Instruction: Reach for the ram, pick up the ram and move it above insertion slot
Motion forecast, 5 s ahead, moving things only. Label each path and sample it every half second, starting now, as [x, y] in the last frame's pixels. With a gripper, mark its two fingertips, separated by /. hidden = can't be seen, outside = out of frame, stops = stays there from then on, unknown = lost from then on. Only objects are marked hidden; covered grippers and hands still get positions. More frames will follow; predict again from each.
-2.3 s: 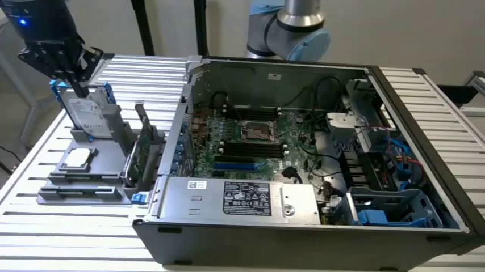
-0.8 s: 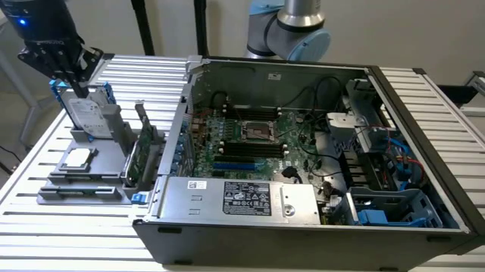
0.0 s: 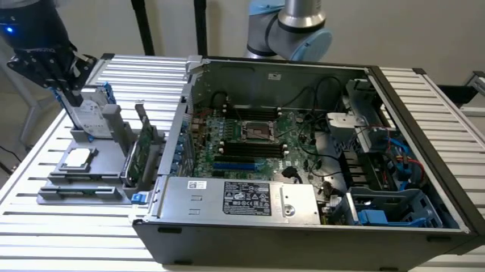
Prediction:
gripper: [80, 102]/[80, 102] [76, 105]/[76, 105] [72, 109]/[72, 109] [68, 112]/[68, 112] [65, 115]/[65, 115] [63, 119]/[62, 119] [60, 122]/[60, 122] stops

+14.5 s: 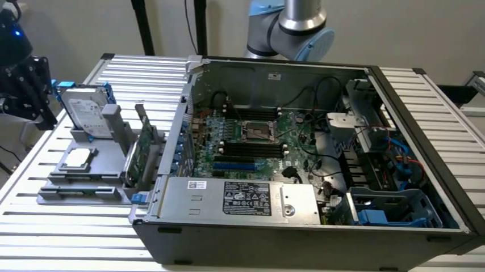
gripper: [53, 125]/[52, 127] [53, 122]/[48, 134] [56, 124]/[49, 139] [57, 129]/[51, 145] [58, 135]/[52, 151] [60, 141]/[53, 157] [61, 147]/[55, 163] [64, 152]/[58, 168] [67, 157]/[61, 173] [70, 162]/[64, 178] [72, 166]/[66, 183]

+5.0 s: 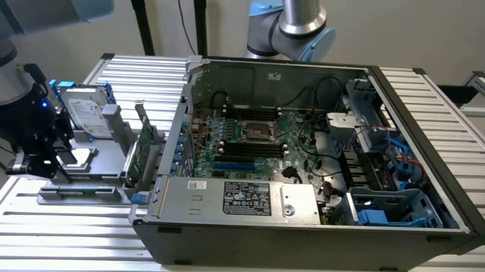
gripper: [72, 166]/[66, 183] [75, 170]/[69, 186] [76, 173]/[71, 189] [78, 176]/[72, 192] [80, 179]/[74, 195] [81, 182]/[76, 198] [83, 184]/[78, 200] [84, 186]/[79, 202] [85, 187]/[80, 203] [85, 188]/[80, 203] [84, 194]/[82, 198]

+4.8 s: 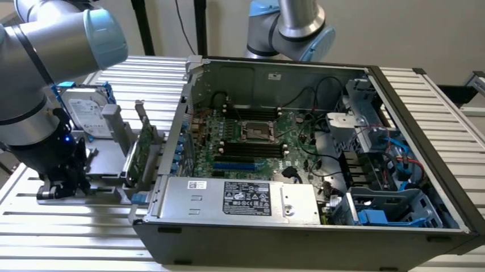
gripper: [84, 191]/[81, 201] [83, 195]/[83, 196] [83, 195]/[83, 196] [83, 195]/[83, 196] [83, 195]/[83, 196] [83, 195]/[83, 196] [83, 195]/[83, 196] [83, 195]/[83, 196] [83, 194]/[82, 195] [82, 192]/[81, 193] [80, 190]/[80, 191]

